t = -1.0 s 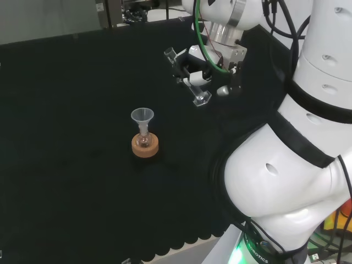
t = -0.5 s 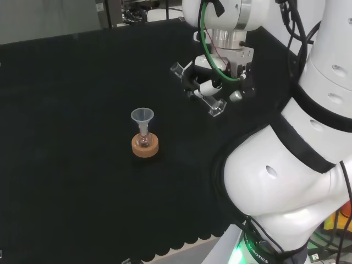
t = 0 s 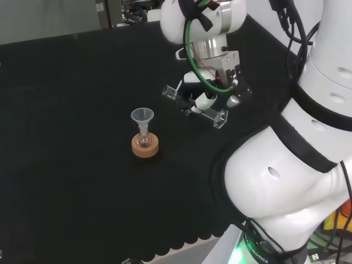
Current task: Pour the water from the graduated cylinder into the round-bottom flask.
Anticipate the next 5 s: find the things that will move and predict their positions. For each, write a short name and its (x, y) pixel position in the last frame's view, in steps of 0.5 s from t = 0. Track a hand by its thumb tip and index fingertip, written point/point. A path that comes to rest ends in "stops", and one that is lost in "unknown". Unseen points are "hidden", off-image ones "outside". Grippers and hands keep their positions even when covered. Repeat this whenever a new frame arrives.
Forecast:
clear glass graduated cylinder: (193, 105) (188, 107) (184, 110) (183, 111) (181, 109) (182, 109) (180, 109) (180, 108) (183, 107) stops
white and black robot hand: (188, 112)/(182, 103) (186, 115)/(178, 107) (184, 117)/(174, 111) (183, 118)/(172, 112) (181, 117)/(170, 112) (182, 116)/(170, 112) (180, 117)/(168, 112) (180, 116)/(168, 112) (183, 114)/(170, 111) stops

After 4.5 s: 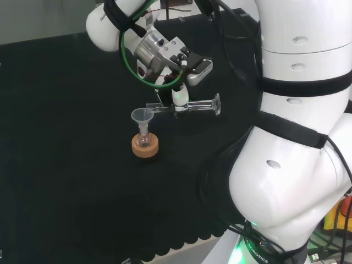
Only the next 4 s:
clear glass graduated cylinder: (182, 106) (182, 105) (182, 104) (182, 103) (182, 101) (181, 100) (180, 101) (179, 100) (179, 98)
white and black robot hand: (182, 113)/(170, 111) (182, 112)/(170, 110) (182, 111)/(170, 109) (182, 110)/(170, 108) (182, 109)/(170, 107) (181, 109)/(169, 107) (180, 109)/(168, 108) (179, 108)/(167, 104) (178, 106)/(167, 100)

